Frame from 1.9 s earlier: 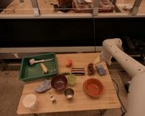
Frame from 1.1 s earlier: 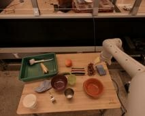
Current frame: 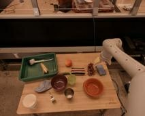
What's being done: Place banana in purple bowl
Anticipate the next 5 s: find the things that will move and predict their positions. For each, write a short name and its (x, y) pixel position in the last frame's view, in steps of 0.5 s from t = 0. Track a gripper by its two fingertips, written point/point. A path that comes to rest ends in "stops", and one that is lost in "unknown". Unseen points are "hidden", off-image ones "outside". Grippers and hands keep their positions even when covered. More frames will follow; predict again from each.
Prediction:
robot's right gripper: (107, 64)/(94, 65) (107, 64)/(94, 65) (107, 64)/(94, 65) (103, 63)/(90, 65) (90, 64)/(77, 68) (82, 65)/(69, 70) (82, 65)/(69, 70) (74, 58)/(62, 64) (63, 50)/(51, 56) (55, 52)/(42, 58) (55, 52)/(42, 58)

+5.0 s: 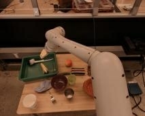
yellow banana: (44, 68) (44, 68) (44, 68) (44, 68) (44, 68) (44, 68) (44, 68) (43, 69) (43, 66) (41, 59) (40, 55)
robot's right gripper: (55, 52)/(42, 58) (49, 57)/(36, 63) (49, 60)/(36, 65) (49, 61)/(37, 67) (49, 63)/(37, 69) (49, 66)/(40, 71) (46, 70)/(44, 71) (45, 70)/(45, 71) (45, 67)/(44, 68) (44, 59)/(43, 60) (44, 56)/(43, 57)

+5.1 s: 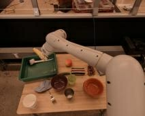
yellow banana: (40, 54) (49, 63) (62, 75) (56, 70) (42, 63) (38, 62) (44, 64) (47, 68) (49, 71) (53, 74) (57, 77)
robot's right gripper: (43, 56)/(43, 57) (52, 65)/(52, 65) (64, 76)/(64, 77) (60, 72)/(60, 72) (45, 65)/(44, 65) (40, 63)/(39, 64) (48, 66)/(47, 66) (50, 69)/(49, 70) (53, 72)/(52, 72) (57, 74)/(54, 77) (63, 74)/(57, 82)

